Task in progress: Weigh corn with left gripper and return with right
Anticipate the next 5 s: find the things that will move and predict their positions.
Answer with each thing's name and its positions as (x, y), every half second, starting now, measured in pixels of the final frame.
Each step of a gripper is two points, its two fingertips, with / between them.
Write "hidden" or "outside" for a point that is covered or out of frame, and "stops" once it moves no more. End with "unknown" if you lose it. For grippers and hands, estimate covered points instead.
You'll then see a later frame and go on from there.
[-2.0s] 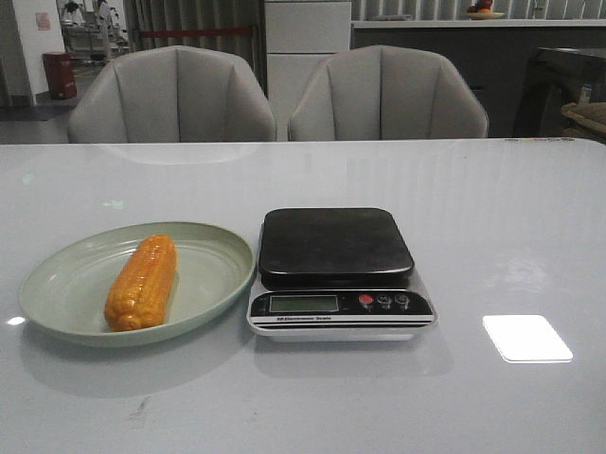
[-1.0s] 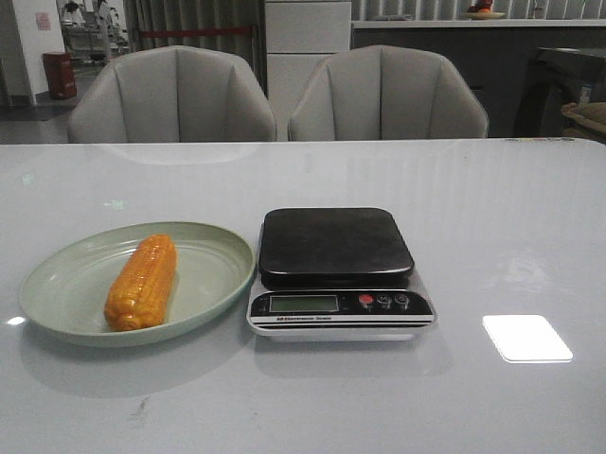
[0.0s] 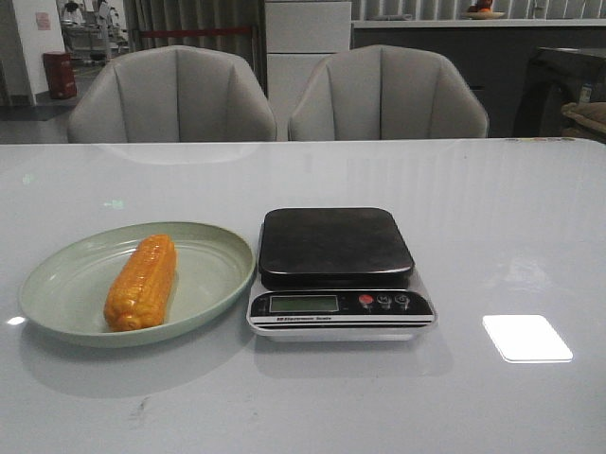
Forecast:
orange corn cob: (142, 282) (142, 282) (142, 282) (142, 282) (141, 282) (145, 277) (175, 239) (253, 183) (282, 205) (310, 226) (311, 226)
robot's left gripper: outside outside outside outside (88, 248)/(151, 246) (141, 304)/(200, 303) (185, 236)/(217, 234) (272, 194)/(302, 192) (321, 220)/(352, 217) (308, 222)/(366, 220) (215, 100)/(267, 95)

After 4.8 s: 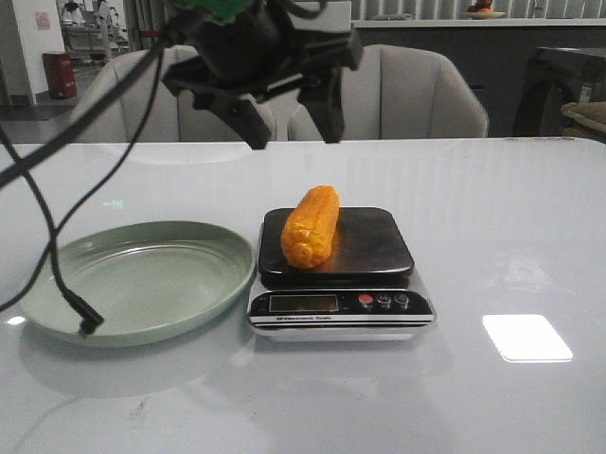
robot's left gripper: (284, 148)/(339, 144) (43, 3)/outside outside stops
robot's right gripper: outside outside outside outside outside outside outside outside/(596, 10) (303, 35)/(372, 50) (282, 132)/(347, 136) (291, 222)/(349, 229)

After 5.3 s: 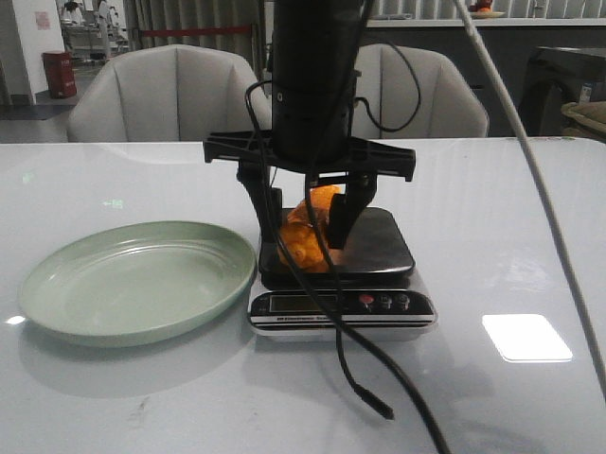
orange corn cob: (309, 227) (292, 208) (165, 229) (113, 284) stops
robot's right gripper: (279, 252)/(334, 260) (261, 236)/(312, 245) (85, 248)/(148, 260) (59, 291)/(138, 306) (136, 194)/(222, 196) (414, 30)/(484, 44) outside outside outside outside outside

